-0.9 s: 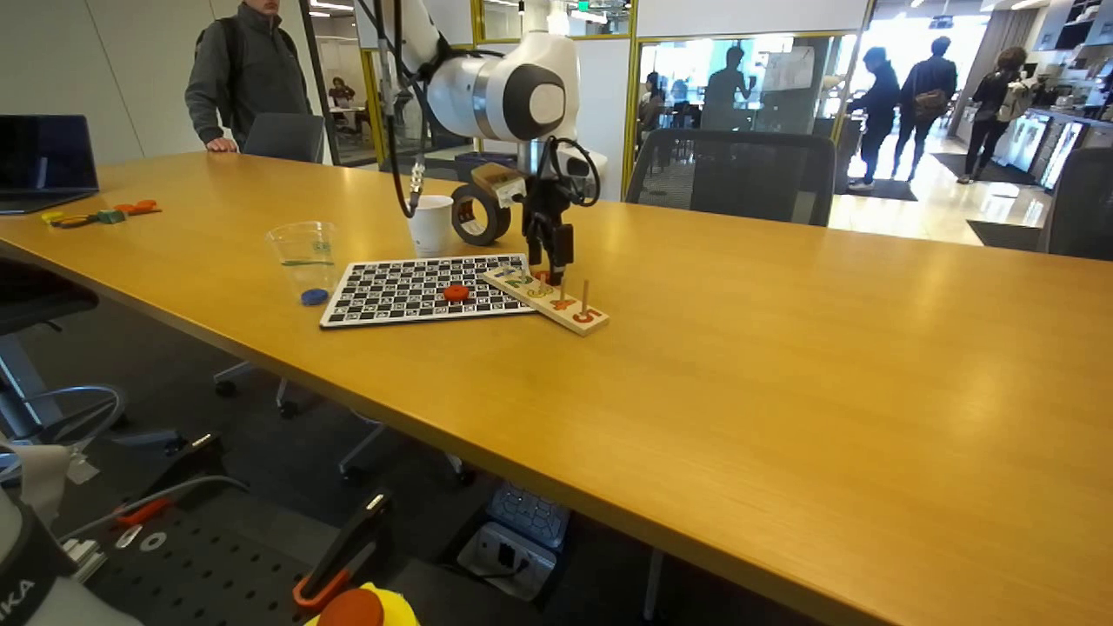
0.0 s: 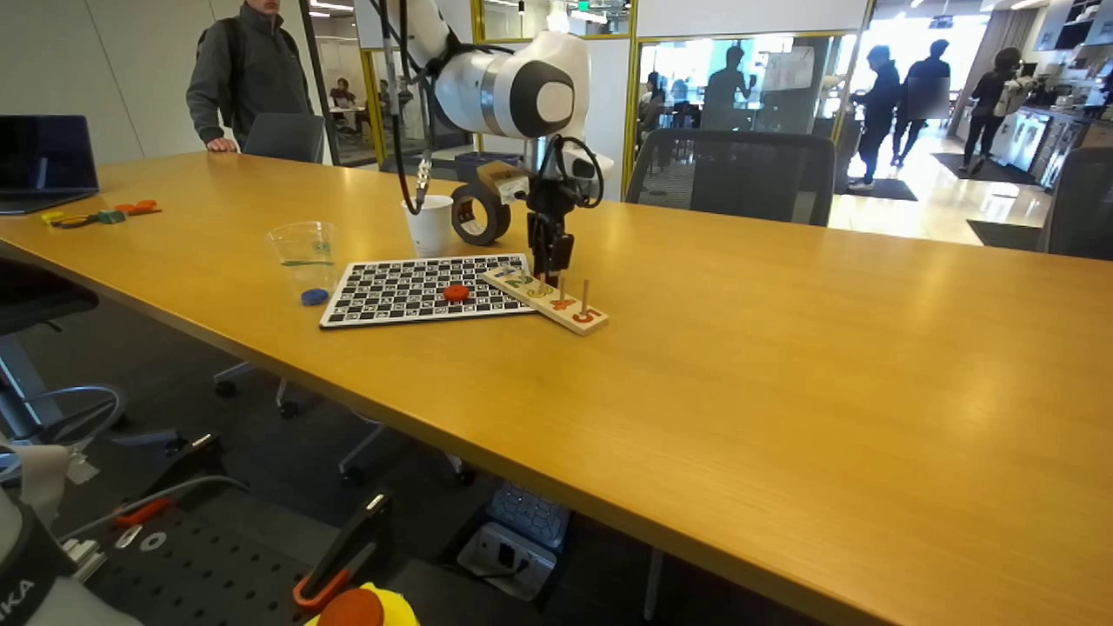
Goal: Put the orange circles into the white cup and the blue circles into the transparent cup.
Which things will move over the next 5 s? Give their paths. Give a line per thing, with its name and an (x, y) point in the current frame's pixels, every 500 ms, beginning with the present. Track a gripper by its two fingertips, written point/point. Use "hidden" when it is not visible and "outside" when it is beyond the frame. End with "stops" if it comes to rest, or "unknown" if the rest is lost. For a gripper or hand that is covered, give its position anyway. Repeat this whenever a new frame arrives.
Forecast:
orange disc: (546, 275) (537, 257) (517, 217) (458, 184) (428, 184) hidden hidden hidden hidden hidden hidden
gripper: (551, 289)/(540, 278) (546, 284)/(538, 276) (522, 226)/(511, 219) (460, 193)/(447, 188) (430, 190)/(415, 186) (439, 192)/(411, 184) (466, 198)/(440, 189) (448, 226)/(425, 214) (466, 273)/(441, 254) (471, 293)/(444, 270) (466, 303)/(439, 279)

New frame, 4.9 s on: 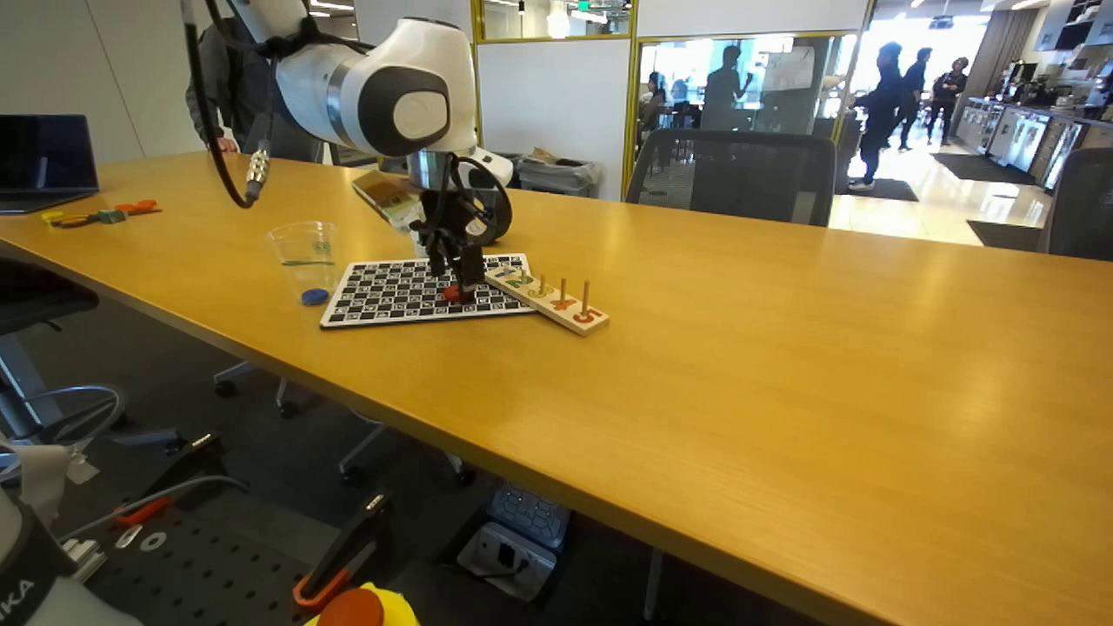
orange disc: (456, 292) (456, 292) (457, 291) (462, 285) (452, 250) (442, 216) (433, 186) hidden hidden hidden hidden
gripper: (466, 302)/(439, 277) (468, 304)/(440, 280) (467, 303)/(451, 289) (475, 289)/(461, 279) (473, 196)/(457, 190) (439, 173)/(422, 168) (444, 192)/(426, 187) (442, 200)/(421, 194) (445, 183)/(405, 178) (403, 156)/(357, 153) (348, 142)/(297, 141)

